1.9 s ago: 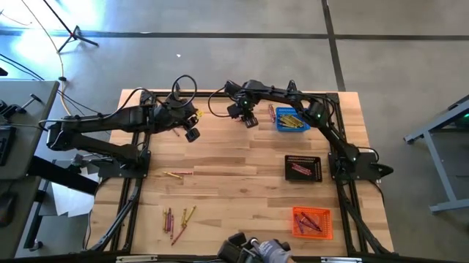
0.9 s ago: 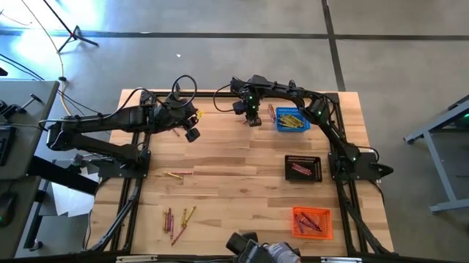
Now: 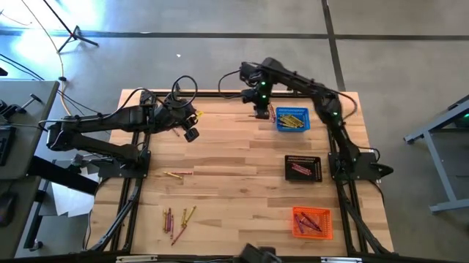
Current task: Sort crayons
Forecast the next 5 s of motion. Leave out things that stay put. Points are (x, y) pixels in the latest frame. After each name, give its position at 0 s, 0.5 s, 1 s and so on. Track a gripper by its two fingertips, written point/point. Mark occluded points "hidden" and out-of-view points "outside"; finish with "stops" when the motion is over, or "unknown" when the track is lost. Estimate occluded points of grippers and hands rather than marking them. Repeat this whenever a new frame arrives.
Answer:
pink crayon: (256, 116) hidden hidden (298, 175) stops
robot's left gripper: (196, 111)/(199, 115) (198, 108)/(201, 112) (202, 105)/(205, 109) (205, 104)/(208, 108) (204, 105)/(207, 109) (195, 111)/(198, 115) (198, 114)/(201, 118) (198, 115)/(200, 119) (191, 113)/(194, 117) stops
robot's right gripper: (258, 118)/(258, 117) (282, 143)/(282, 143) (301, 166)/(301, 166) (303, 170)/(303, 168) (296, 161)/(297, 157) (276, 128)/(278, 124) (271, 103)/(274, 100) (272, 103)/(274, 100) (273, 106)/(276, 104) stops

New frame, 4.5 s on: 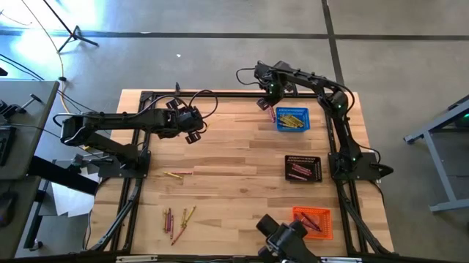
pink crayon: (273, 113) (273, 113) (273, 114) (273, 115) (272, 117) (270, 120) (266, 126) (262, 132) (259, 137) (256, 142) (255, 142)
pink crayon: (271, 114) (271, 114) (272, 115) (269, 117) (257, 125) (244, 133) (235, 138) (231, 139) (230, 140) stops
robot's left gripper: (191, 113)/(193, 117) (190, 113)/(192, 118) (190, 113)/(192, 118) (190, 114)/(192, 118) (188, 116)/(190, 120) (188, 116)/(190, 120) (188, 116)/(190, 120) (189, 115)/(192, 119) (197, 112)/(200, 116) (200, 116)/(203, 120) (201, 117)/(203, 121)
robot's right gripper: (272, 106)/(275, 104) (271, 106)/(274, 104) (272, 104)/(275, 102) (272, 108)/(275, 106) (271, 109)/(273, 108) (270, 110)/(271, 109) (271, 103)/(271, 103) (292, 113)/(293, 113) (297, 118)/(298, 117) (293, 120)/(295, 118) (268, 130)/(270, 127)

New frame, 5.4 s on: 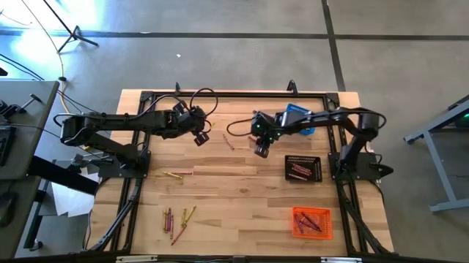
pink crayon: (256, 142) (256, 142) (256, 142) (256, 141) (256, 140) hidden hidden (298, 171) stops
robot's left gripper: (201, 117)/(203, 121) (201, 118)/(204, 122) (201, 118)/(204, 122) (201, 118)/(203, 122) (201, 118)/(204, 122) (203, 117)/(205, 121) (204, 116)/(207, 120) (207, 113)/(210, 117) (210, 117)/(212, 121) (203, 130)/(206, 133) (191, 129)/(194, 133)
robot's right gripper: (256, 144)/(258, 141) (257, 140)/(259, 137) (256, 142)/(258, 139) (257, 140)/(258, 139) (255, 143)/(255, 143) (272, 165)/(272, 164) (286, 161)/(286, 161) (301, 165)/(301, 164) (297, 165)/(298, 162) (273, 147)/(274, 143) (245, 136)/(248, 132)

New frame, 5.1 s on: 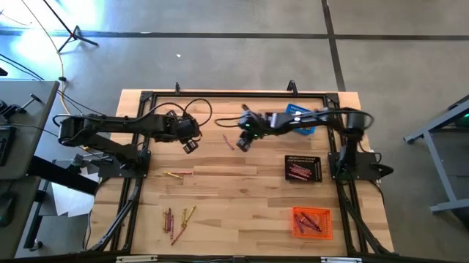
pink crayon: (228, 142) hidden hidden hidden hidden hidden (300, 169) stops
robot's left gripper: (187, 128)/(189, 132) (178, 127)/(181, 131) (176, 127)/(179, 131) (176, 128)/(179, 132) (174, 129)/(178, 133) (186, 126)/(190, 129) (187, 127)/(190, 130) (176, 137)/(179, 140) (176, 165)/(178, 169) (180, 171)/(181, 175) (182, 172)/(183, 175)
robot's right gripper: (241, 137)/(244, 133) (227, 142)/(230, 138) (231, 141)/(232, 140) (249, 142)/(249, 142) (279, 160)/(279, 160) (298, 166)/(298, 166) (292, 169)/(294, 165) (266, 155)/(267, 151) stops

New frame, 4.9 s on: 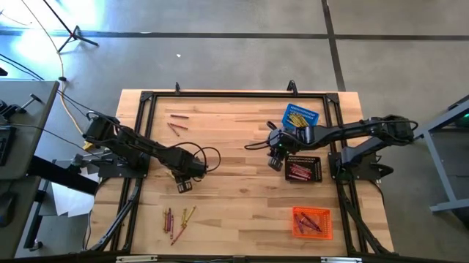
pink crayon: hidden hidden hidden (230, 129) (234, 127) (237, 123) (242, 118) (250, 118) (270, 140) (291, 161) (299, 171)
yellow crayon: (174, 176) (169, 186) (164, 193) (162, 198) (162, 197) (163, 194) (166, 191) (168, 187) (170, 182) (173, 177) (175, 173)
robot's left gripper: (182, 171)/(183, 175) (193, 159)/(193, 160) (217, 126)/(217, 126) (231, 131)/(231, 131) (234, 130)/(234, 130) (238, 125)/(238, 125) (239, 125)/(239, 125) (238, 128)/(240, 133) (235, 130)/(237, 135) (234, 130)/(237, 134) (216, 126)/(219, 130)
robot's right gripper: (268, 154)/(270, 150) (268, 153)/(269, 149) (247, 127)/(249, 123) (240, 127)/(242, 122) (239, 129)/(241, 120) (236, 126)/(238, 118) (233, 122)/(234, 118) (254, 114)/(254, 113) (299, 165)/(299, 164) (298, 168)/(300, 166) (275, 155)/(277, 150)

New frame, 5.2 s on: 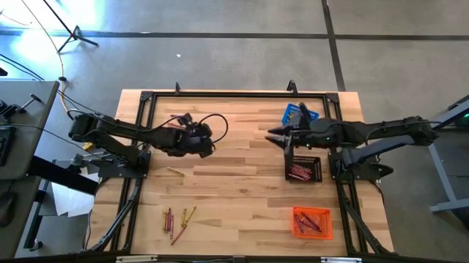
yellow crayon: (176, 172) (177, 169) (177, 168) hidden hidden hidden hidden hidden (238, 120) (241, 125) (243, 127)
robot's left gripper: (204, 125)/(206, 130) (189, 124)/(191, 128) (188, 137)/(191, 141) (177, 157)/(178, 161) (178, 168)/(179, 172) (179, 170)/(179, 174) (183, 169)/(183, 171) (222, 145)/(222, 145) (239, 119)/(239, 119) (243, 124)/(243, 124) (244, 128)/(244, 128)
robot's right gripper: (267, 139)/(268, 134) (266, 126)/(268, 120) (267, 123)/(269, 117) (266, 131)/(268, 126) (264, 128)/(267, 124) (264, 128)/(266, 124) (263, 136)/(265, 132) (269, 137)/(271, 133) (257, 129)/(259, 124) (245, 133)/(246, 128) (241, 132)/(242, 127)

